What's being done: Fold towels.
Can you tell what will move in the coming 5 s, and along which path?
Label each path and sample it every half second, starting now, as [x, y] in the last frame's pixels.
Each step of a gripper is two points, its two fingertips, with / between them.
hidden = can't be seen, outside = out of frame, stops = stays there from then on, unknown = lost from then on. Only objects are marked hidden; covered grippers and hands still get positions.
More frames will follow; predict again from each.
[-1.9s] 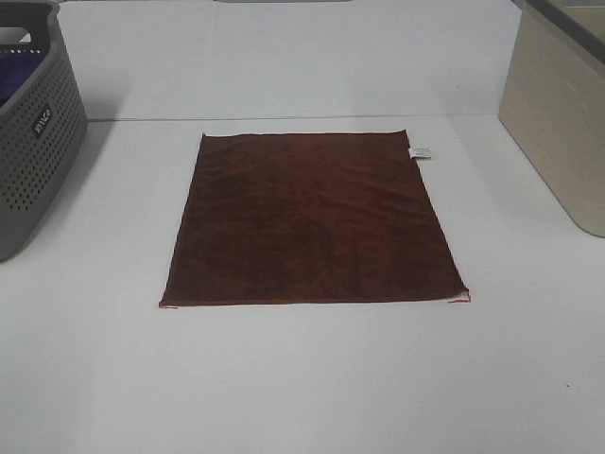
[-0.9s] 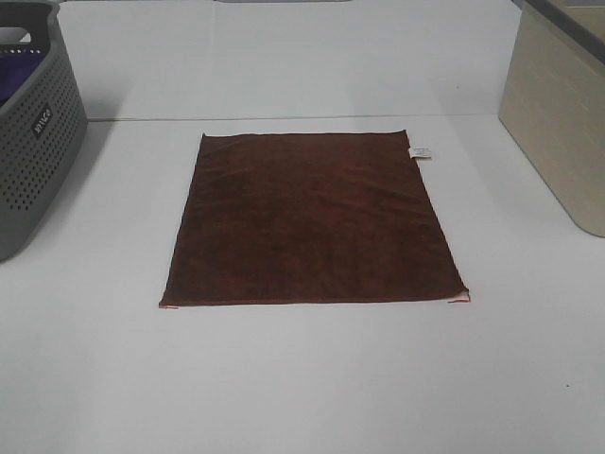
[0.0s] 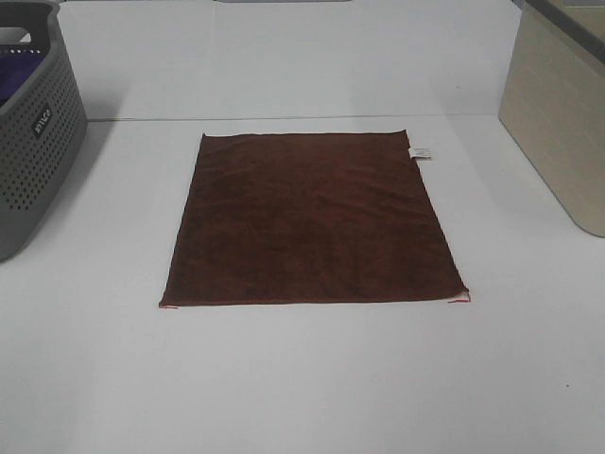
left gripper: outside outside outside outside outside outside outside [58, 239]/[0, 274] [111, 251]/[46, 282] [163, 243]/[114, 278] [188, 249]/[149, 279]
right gripper: outside outside outside outside outside outside outside [541, 197]/[603, 214] [487, 241]/[545, 255] [475, 233]/[516, 262] [456, 243]/[491, 267]

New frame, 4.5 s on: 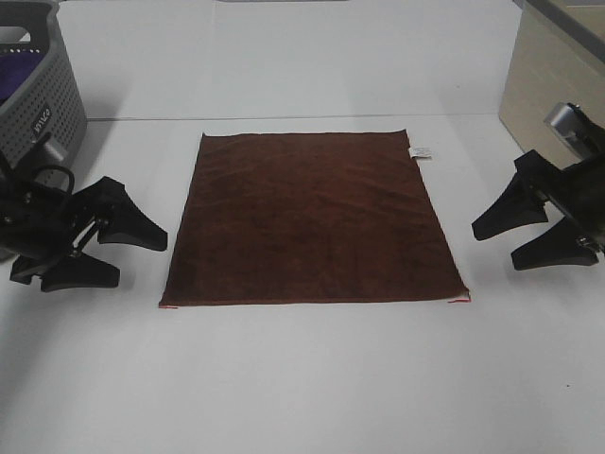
brown towel: [312, 222] [313, 220] [314, 218] [315, 217] [316, 222] [317, 236] [316, 228] [315, 220] [313, 212] [314, 210] [320, 212]
left gripper: [166, 242]/[119, 278] [189, 250]/[151, 279] [212, 257]/[184, 281] [233, 266]/[214, 283] [223, 291]/[213, 301] [215, 293]/[206, 303] [215, 242]/[207, 251] [215, 192]/[207, 200] [217, 173]/[209, 180] [227, 173]/[215, 179] [235, 177]/[217, 186]
right gripper: [475, 233]/[514, 262] [454, 244]/[489, 268] [434, 255]/[463, 274] [416, 266]/[440, 279] [430, 274]/[445, 282] [441, 278]/[457, 285] [437, 232]/[449, 238] [432, 186]/[442, 192] [418, 174]/[429, 179] [412, 178]/[423, 183] [410, 184]/[426, 192]

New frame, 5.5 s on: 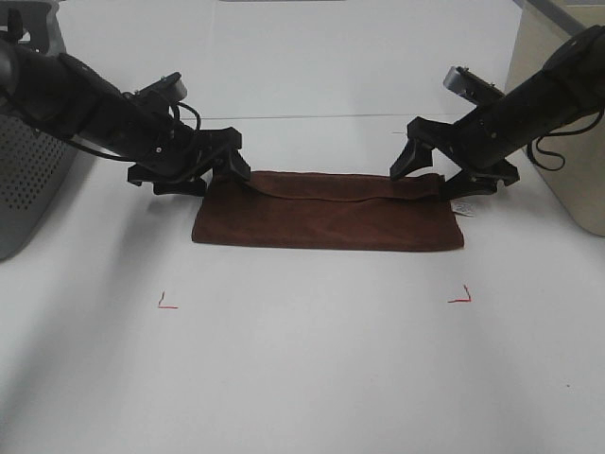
brown towel: [327, 212] [327, 212] [327, 212] [313, 208] [290, 203] [267, 197] [306, 191] [323, 202] stops
left gripper: [250, 178]/[205, 190] [234, 175]/[185, 185] [232, 182]/[186, 198] [222, 177]/[187, 193] [207, 163]/[185, 175] [192, 149]/[184, 156] [279, 121]/[269, 125] [345, 163]/[325, 168] [357, 136]/[317, 156] [313, 90]/[263, 118] [236, 84]/[188, 108]
right gripper: [391, 176]/[441, 193] [429, 184]/[491, 202] [449, 196]/[514, 210] [456, 201]/[522, 213] [456, 200]/[522, 213] [456, 200]/[522, 212] [456, 200]/[522, 212] [456, 200]/[522, 212] [432, 187]/[493, 207] [371, 159]/[421, 187] [280, 146]/[328, 166]

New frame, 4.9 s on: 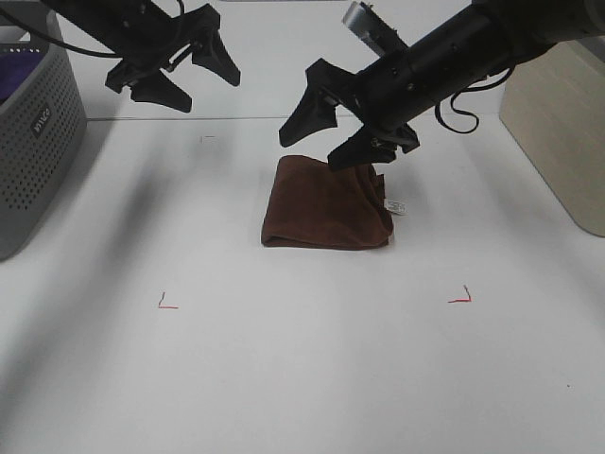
left gripper: [238, 82]/[190, 107] [230, 88]/[181, 110] [230, 89]/[181, 110] [230, 89]/[181, 110] [230, 89]/[181, 110] [208, 61]/[160, 79] [161, 0]/[113, 11] outside outside outside outside
right gripper: [283, 142]/[331, 164] [272, 158]/[320, 173] [314, 158]/[361, 172] [360, 156]/[405, 169] [381, 174]/[429, 181] [400, 175]/[452, 178] [431, 151]/[496, 152] [498, 164]/[585, 150] outside outside outside

